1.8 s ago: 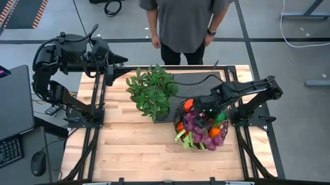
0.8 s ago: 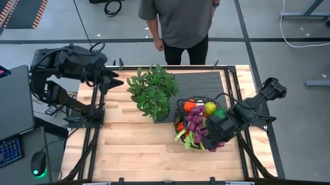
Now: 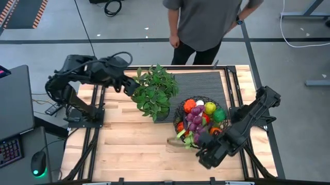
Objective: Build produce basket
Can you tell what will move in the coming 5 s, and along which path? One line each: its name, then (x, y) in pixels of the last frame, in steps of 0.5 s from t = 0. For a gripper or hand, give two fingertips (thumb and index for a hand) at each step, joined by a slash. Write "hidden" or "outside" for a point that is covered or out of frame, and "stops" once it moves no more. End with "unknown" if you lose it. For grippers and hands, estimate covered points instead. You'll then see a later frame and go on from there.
wire basket of produce: (201, 122) (201, 122) (203, 122) (201, 119) (200, 118) (200, 118) (200, 117) (206, 126) (216, 140) (217, 150) (217, 155)
purple onion bunch: (208, 141) hidden hidden (211, 137) (211, 137) hidden hidden hidden (230, 161) (232, 165) (233, 168)
bystander's left hand: (179, 45)/(176, 48) (184, 42)/(181, 45) (186, 43)/(183, 46) (185, 43)/(182, 46) (185, 43)/(181, 46) (185, 41)/(182, 44) (186, 40)/(183, 43) (185, 41)/(183, 44) (184, 41)/(182, 44) (184, 42)/(181, 45) (203, 36)/(197, 41)
bystander's right hand: (227, 30)/(224, 34) (237, 28)/(234, 32) stops
robot's left gripper: (131, 79)/(139, 85) (134, 82)/(142, 87) (134, 84)/(142, 90) (134, 85)/(142, 90) (134, 86)/(142, 91) (134, 84)/(142, 90) (134, 84)/(142, 90) (134, 84)/(143, 90) (137, 86)/(145, 92) stops
robot's right gripper: (201, 156)/(207, 145) (196, 159)/(199, 147) (193, 162)/(196, 151) (198, 153)/(200, 147) (200, 152)/(201, 150) (194, 155)/(196, 146) (194, 149)/(196, 140) (197, 149)/(198, 145) (217, 169)/(217, 166) outside outside

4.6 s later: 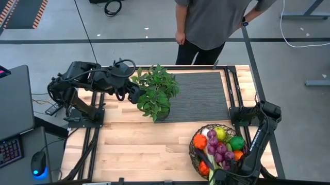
bystander's left hand: (184, 42)/(181, 45) (207, 34)/(201, 40) (187, 42)/(183, 46) (182, 36)/(179, 39) stops
robot's left gripper: (138, 86)/(146, 92) (138, 86)/(146, 92) (138, 86)/(146, 92) (137, 88)/(144, 94) (135, 94)/(143, 102) (127, 88)/(133, 95) (121, 89)/(123, 91) (117, 95)/(117, 95) (122, 100)/(122, 101) (121, 99)/(124, 102) (112, 90)/(115, 94)
robot's right gripper: outside outside outside/(223, 182) outside/(223, 180) (220, 181)/(219, 169) (211, 170)/(212, 159) (214, 162)/(214, 155) (216, 154)/(216, 152) (224, 145)/(225, 141) (214, 137)/(216, 130) (202, 130)/(205, 123)

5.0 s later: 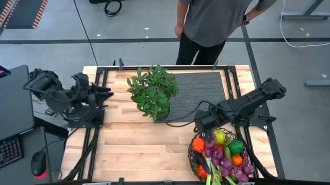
wire basket of produce: (217, 155) (217, 155) (217, 155) (216, 156) (209, 154) (202, 140) (199, 117) (199, 101) (199, 93) (200, 89) (201, 89)
purple onion bunch: (235, 171) (235, 171) (235, 171) (234, 172) (221, 171) (211, 158) (198, 135) (189, 117) (186, 106) (186, 99) (187, 99)
bystander's left hand: (182, 35)/(179, 38) (177, 34)/(175, 38) (173, 34)/(170, 37) (168, 34)/(166, 37) (167, 35)/(164, 38) stops
bystander's right hand: (238, 25)/(235, 29) (229, 24)/(226, 28) (221, 23)/(218, 27) (214, 16)/(212, 21) (213, 15)/(211, 20) stops
robot's right gripper: (202, 130)/(205, 123) (207, 134)/(206, 126) (206, 134)/(206, 126) (205, 134)/(205, 131) (203, 128)/(203, 127) (205, 115)/(206, 114) (210, 97)/(210, 96) (215, 88)/(216, 88) (217, 83)/(218, 82) (219, 80)/(221, 80) (215, 85)/(222, 83)

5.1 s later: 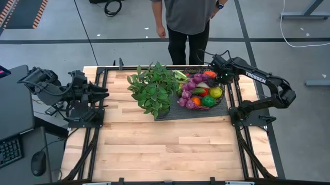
potted green plant: (154, 90) (154, 90) (154, 90) (154, 90) (154, 90) (154, 90) (154, 90) (154, 90) (154, 90) (147, 87) (148, 87)
robot's left gripper: (109, 91)/(110, 95) (109, 91)/(110, 95) (110, 91)/(111, 95) (111, 92)/(112, 97) (111, 93)/(113, 97) (111, 93)/(113, 97) (112, 93)/(113, 97) (112, 96)/(113, 100) (113, 96)/(114, 100) (116, 99)/(117, 104) (117, 103)/(118, 108)
robot's right gripper: (215, 85)/(223, 84) (216, 85)/(224, 84) (212, 97)/(219, 94) (202, 110)/(209, 107) (197, 121)/(203, 117) (210, 121)/(217, 118) (206, 120)/(212, 118) (214, 116)/(220, 115) (212, 113)/(218, 113) (206, 118)/(211, 118) (208, 119)/(214, 119)

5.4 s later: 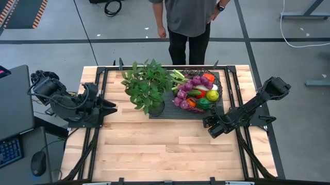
bystander's left hand: (166, 35)/(163, 39) (164, 36)/(162, 39) (165, 36)/(162, 39) (171, 32)/(168, 36) (186, 27)/(184, 31) (195, 22)/(192, 26) (190, 21)/(187, 25) (185, 25)/(183, 28) (180, 28)/(178, 31) (181, 22)/(178, 26) outside
bystander's right hand: (212, 16)/(209, 22) (212, 15)/(210, 21) (214, 13)/(212, 18) (219, 13)/(217, 18) outside outside outside outside outside outside outside
robot's left gripper: (117, 106)/(118, 110) (116, 107)/(118, 111) (116, 106)/(118, 111) (110, 86)/(110, 89) (95, 77)/(95, 77) (92, 78)/(92, 78) (102, 90)/(102, 90) (107, 96)/(107, 96) (121, 100)/(121, 100) (126, 100)/(126, 100) (128, 99)/(128, 99)
robot's right gripper: (210, 119)/(216, 118) (212, 118)/(218, 117) (206, 121)/(212, 119) (205, 118)/(210, 115) (213, 95)/(213, 95) (209, 92)/(209, 92) (204, 94)/(204, 94) (204, 93)/(204, 93) (207, 92)/(207, 92) (207, 90)/(207, 90) (203, 97)/(203, 97)

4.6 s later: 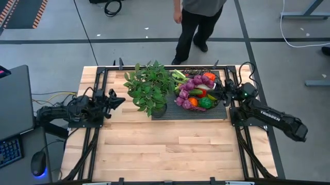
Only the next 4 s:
operator's hand: outside outside outside outside outside (7, 182)/(23, 177) (26, 164)/(39, 160) (33, 158)/(46, 155) (34, 159)/(46, 156)
robot's right gripper: (206, 91)/(206, 91) (203, 96)/(203, 96) (201, 98)/(201, 97) (201, 95)/(201, 95) stops

